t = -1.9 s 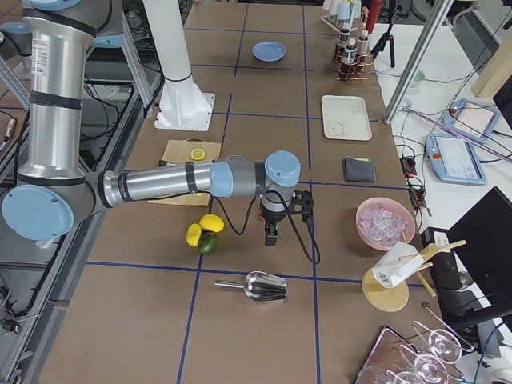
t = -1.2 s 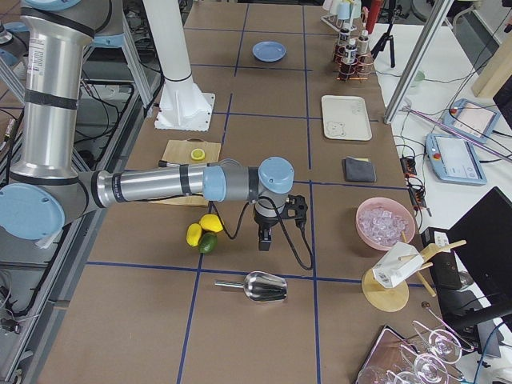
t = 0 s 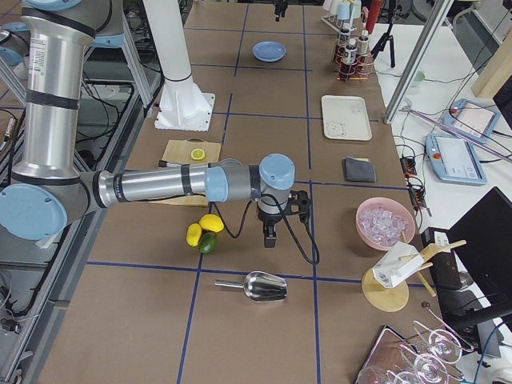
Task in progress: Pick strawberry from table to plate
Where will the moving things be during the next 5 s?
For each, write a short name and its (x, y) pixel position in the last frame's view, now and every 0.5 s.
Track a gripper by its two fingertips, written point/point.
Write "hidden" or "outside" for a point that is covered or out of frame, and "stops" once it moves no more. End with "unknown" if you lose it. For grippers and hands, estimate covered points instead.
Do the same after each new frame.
blue plate: (269, 51) (269, 51) (270, 52) (274, 54) (278, 56) (277, 68) (271, 96) (266, 113) stops
robot's left gripper: (280, 24)/(275, 28) (277, 35)/(272, 39) (275, 42)/(271, 45) (275, 46)/(272, 47) (277, 46)/(277, 46) (279, 60)/(279, 60) (268, 95)/(268, 95) (265, 103)/(265, 104) (266, 103)/(266, 103) (266, 101)/(266, 103) (267, 97)/(267, 101)
robot's right gripper: (267, 217)/(269, 243) (267, 217)/(269, 243) (266, 217)/(268, 243) (267, 217)/(269, 243) (267, 214)/(269, 240) (267, 210)/(269, 236) (268, 208)/(269, 234) (268, 207)/(269, 233) (267, 205)/(268, 230) (264, 203)/(266, 228) (262, 203)/(264, 225)

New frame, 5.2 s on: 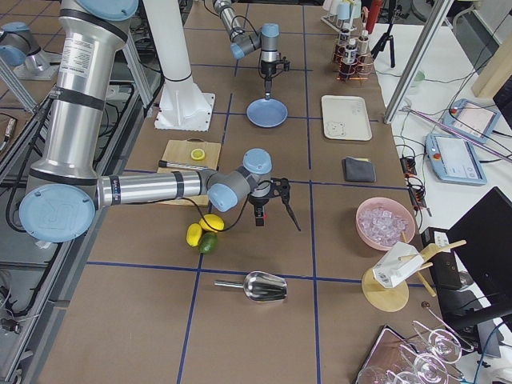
red strawberry: (262, 216) hidden hidden hidden hidden hidden hidden (265, 105) (265, 109) (265, 113) hidden
robot's left gripper: (267, 97)/(267, 101) (267, 97)/(267, 101) (267, 96)/(266, 100) (267, 96)/(266, 100) (266, 96)/(266, 100) (267, 94)/(267, 98) (279, 80)/(279, 83) (285, 71)/(285, 75) stops
robot's right gripper: (260, 203)/(260, 224) (257, 204)/(257, 224) (264, 205)/(264, 222) (263, 207)/(263, 224) (263, 210)/(262, 224) (264, 202)/(264, 209) (270, 145)/(268, 151) (271, 108)/(269, 113) (271, 108)/(268, 113) (268, 113)/(265, 118) (269, 109)/(263, 119)

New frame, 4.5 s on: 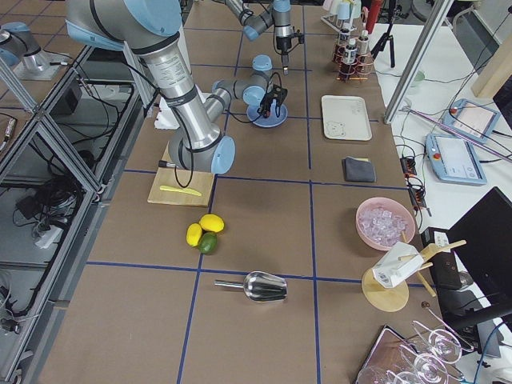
robot's left gripper: (285, 72)/(285, 76) (285, 72)/(285, 76) (285, 72)/(285, 76) (290, 64)/(288, 69) (300, 36)/(295, 43) outside/(301, 6) outside outside stops
robot's right gripper: (268, 113)/(265, 117) (269, 110)/(264, 119) (273, 102)/(266, 116) (287, 126)/(280, 142) (290, 164)/(287, 184) (282, 199)/(282, 222) (276, 221)/(280, 247) stops

